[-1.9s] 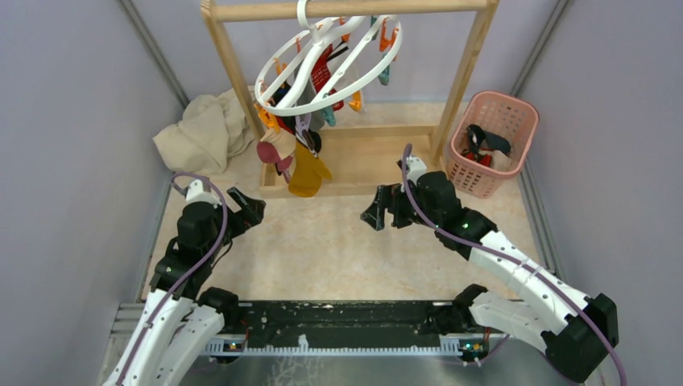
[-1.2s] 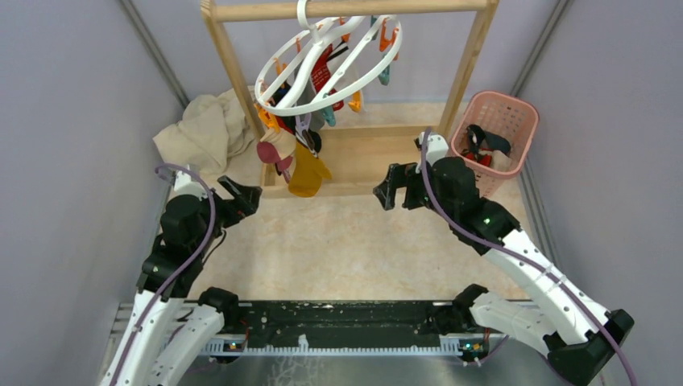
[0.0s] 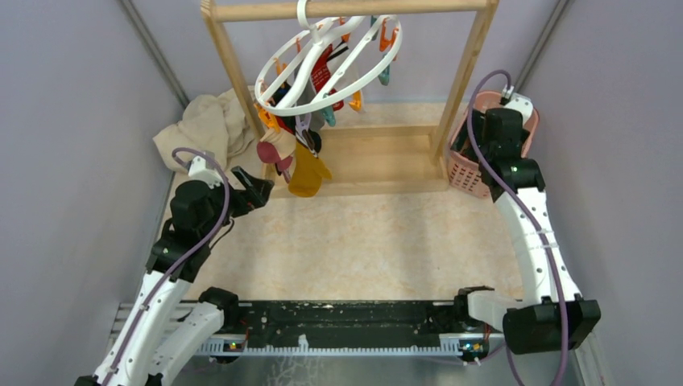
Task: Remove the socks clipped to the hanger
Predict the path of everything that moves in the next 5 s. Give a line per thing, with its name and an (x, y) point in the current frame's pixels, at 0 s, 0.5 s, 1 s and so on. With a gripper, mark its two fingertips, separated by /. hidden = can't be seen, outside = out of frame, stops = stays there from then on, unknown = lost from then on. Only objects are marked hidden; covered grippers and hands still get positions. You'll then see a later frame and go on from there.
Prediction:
pink laundry basket: (491, 143) (491, 143) (493, 144) (508, 156) (509, 163) (505, 174) (493, 185) (472, 201) (435, 208) (402, 211) (398, 212)
robot's right gripper: (462, 139)/(493, 152) (447, 144)/(473, 155) (446, 148)/(470, 157) (455, 150)/(463, 153) (460, 158)/(465, 159) (457, 167)/(462, 169) (450, 176)/(455, 176) (434, 201)/(440, 201) (387, 223)/(393, 221) (357, 243)/(362, 241) (342, 239)/(368, 227)

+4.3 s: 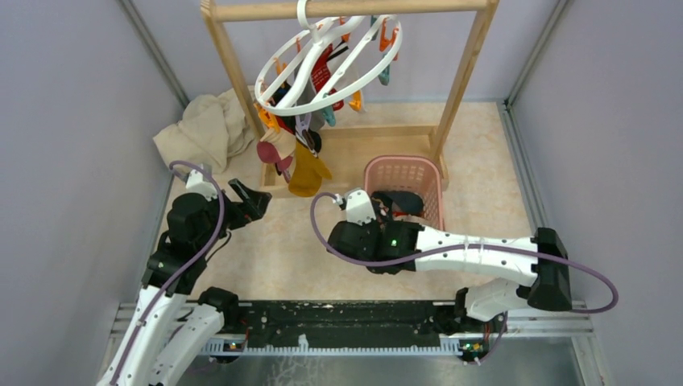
mustard sock with striped cuff: (307, 167) (307, 167) (307, 167) (307, 167) (308, 167) (322, 164) (336, 161) (336, 161) (328, 171) (316, 181) (313, 184)
robot's left gripper: (245, 203)/(270, 194) (246, 204)/(270, 195) (242, 204)/(267, 194) (239, 207)/(263, 198) (237, 205)/(262, 196) (251, 207)/(274, 200) (269, 205)/(288, 204) (281, 202)/(298, 208) (291, 206)/(304, 218) (296, 207)/(308, 222) (288, 197)/(303, 209)
robot's right gripper: (361, 242)/(366, 240) (342, 243)/(368, 233) (316, 194)/(347, 176) (297, 151)/(325, 134) (302, 147)/(314, 139) (321, 143)/(322, 142) (344, 133)/(344, 133) (328, 145)/(329, 144) (318, 159)/(319, 158) (308, 164)/(309, 163) (303, 167)/(303, 167)

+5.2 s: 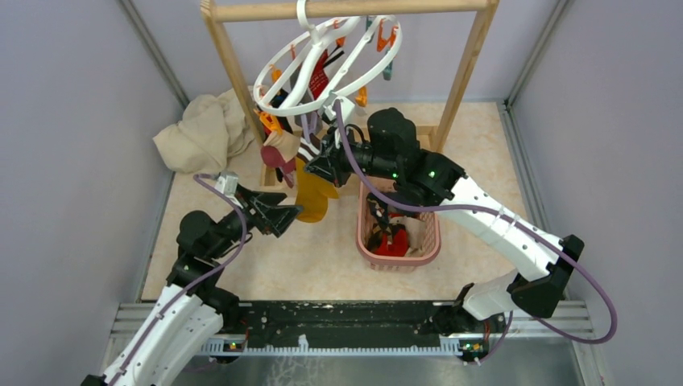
mustard sock with striped cuff: (314, 184) (323, 179) (330, 175) (328, 181) (329, 179) (326, 180) (322, 175) (317, 171) (310, 167) (312, 170) (315, 173)
robot's left gripper: (287, 195)/(302, 206) (289, 193)/(307, 201) (303, 195)/(326, 201) (307, 190)/(329, 201) (322, 192)/(334, 201) (330, 195)/(330, 195) (326, 192)/(326, 192) (317, 187)/(317, 187) (306, 188)/(306, 188) (305, 181)/(305, 181) (301, 185)/(301, 185)
robot's right gripper: (304, 167)/(305, 167) (310, 165)/(311, 164) (319, 164)/(320, 163) (322, 163)/(323, 163) (320, 166)/(320, 165) (321, 164)/(321, 164) (322, 170)/(332, 162) (331, 170)/(350, 158) (349, 166)/(372, 155) (354, 161)/(364, 156) (333, 143)/(338, 139)

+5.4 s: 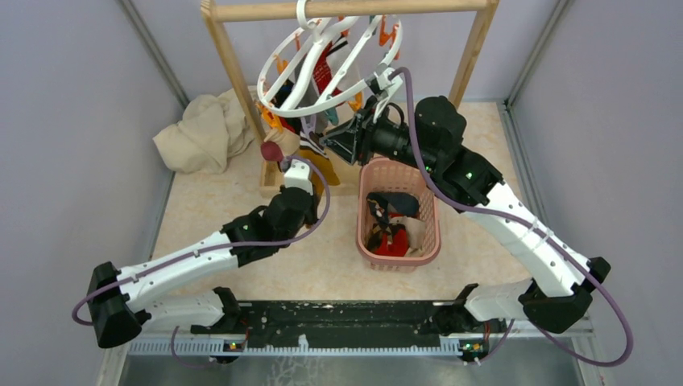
robot's right gripper: (320, 140)/(325, 134) (337, 160)/(349, 148) (341, 170)/(353, 158) (331, 163)/(345, 149) (322, 140)/(341, 126) (321, 128)/(341, 113) (310, 132)/(325, 120) (303, 130)/(318, 119) (301, 120)/(316, 110) stops

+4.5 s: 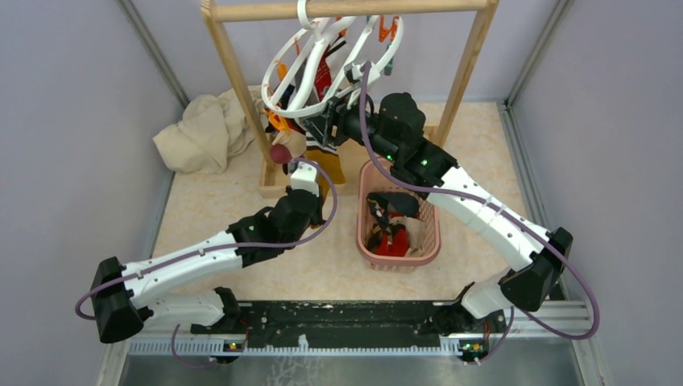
mustard sock with striped cuff: (324, 173) (324, 171) (324, 172) (324, 174) (324, 171) (324, 171) (324, 172) (328, 185) (325, 197) (323, 201) (319, 196)
robot's right gripper: (301, 119)/(314, 110) (303, 118)/(311, 112) (302, 118)/(310, 112) (300, 117)/(316, 106) (304, 115)/(312, 110) (304, 116)/(311, 110) (301, 114)/(316, 103) (301, 113)/(308, 108) (305, 109)/(307, 107) (309, 121)/(320, 113) (323, 137)/(342, 124)

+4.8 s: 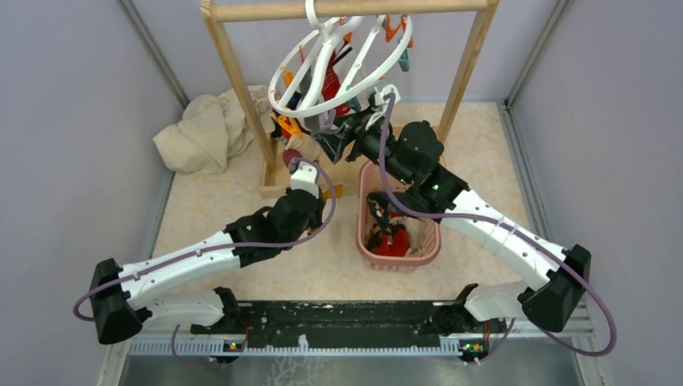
mustard sock with striped cuff: (321, 202) (316, 185) (349, 172) (384, 172) (396, 174) (394, 176) (391, 181) (392, 196) (393, 209) stops
robot's left gripper: (324, 201)/(324, 201) (320, 179)/(320, 179) (354, 160)/(354, 160) (392, 164)/(392, 164) (407, 167)/(407, 167) (388, 161)/(406, 170) (391, 169)/(410, 182) (385, 172)/(406, 187) (383, 180)/(402, 201) (304, 187)/(334, 197) (261, 210)/(291, 205)
robot's right gripper: (313, 132)/(331, 119) (355, 146)/(377, 135) (397, 153)/(423, 150) (422, 159)/(449, 159) (423, 160)/(450, 161) (420, 162)/(447, 163) (416, 164)/(443, 164) (416, 165)/(443, 165) (412, 164)/(440, 164) (369, 170)/(390, 161) (328, 174)/(347, 159)

